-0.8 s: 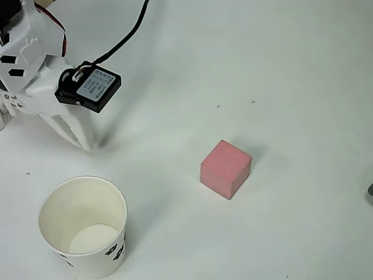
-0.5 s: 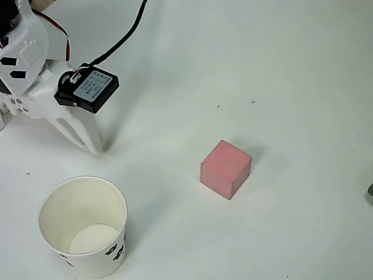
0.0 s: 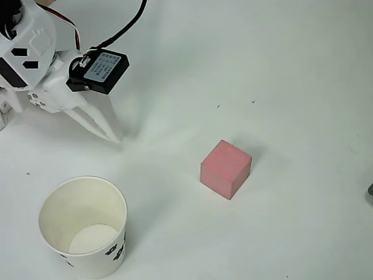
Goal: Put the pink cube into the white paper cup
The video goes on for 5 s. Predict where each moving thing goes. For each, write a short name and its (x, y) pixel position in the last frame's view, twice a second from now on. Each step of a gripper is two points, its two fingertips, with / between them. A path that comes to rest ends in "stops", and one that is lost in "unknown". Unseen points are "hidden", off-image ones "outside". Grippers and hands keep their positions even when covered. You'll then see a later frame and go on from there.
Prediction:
pink cube: (226, 169) (226, 169) (226, 169) (226, 169) (226, 169) (226, 169) (225, 168) (227, 167) (213, 154) (182, 137) (147, 135)
white robot gripper: (115, 142)/(122, 144) (143, 132)/(154, 135) (179, 136)/(196, 136) (188, 140)/(221, 141) (191, 147)/(236, 147) (196, 160)/(252, 160) (193, 172)/(250, 174) (203, 173)/(249, 175) (192, 159)/(235, 161) (156, 143)/(204, 145) (118, 139)/(168, 145)

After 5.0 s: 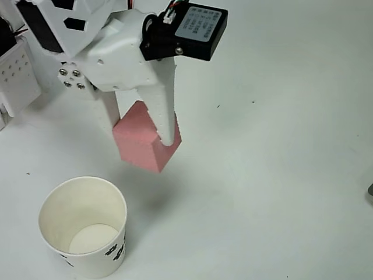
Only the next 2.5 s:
pink cube: (147, 135) (120, 149) (93, 163) (71, 176) (84, 212) (93, 235)
white robot gripper: (118, 139)/(168, 145) (90, 151)/(139, 160) (63, 163)/(111, 174) (40, 174)/(88, 189) (38, 186)/(91, 201) (34, 190)/(93, 201)

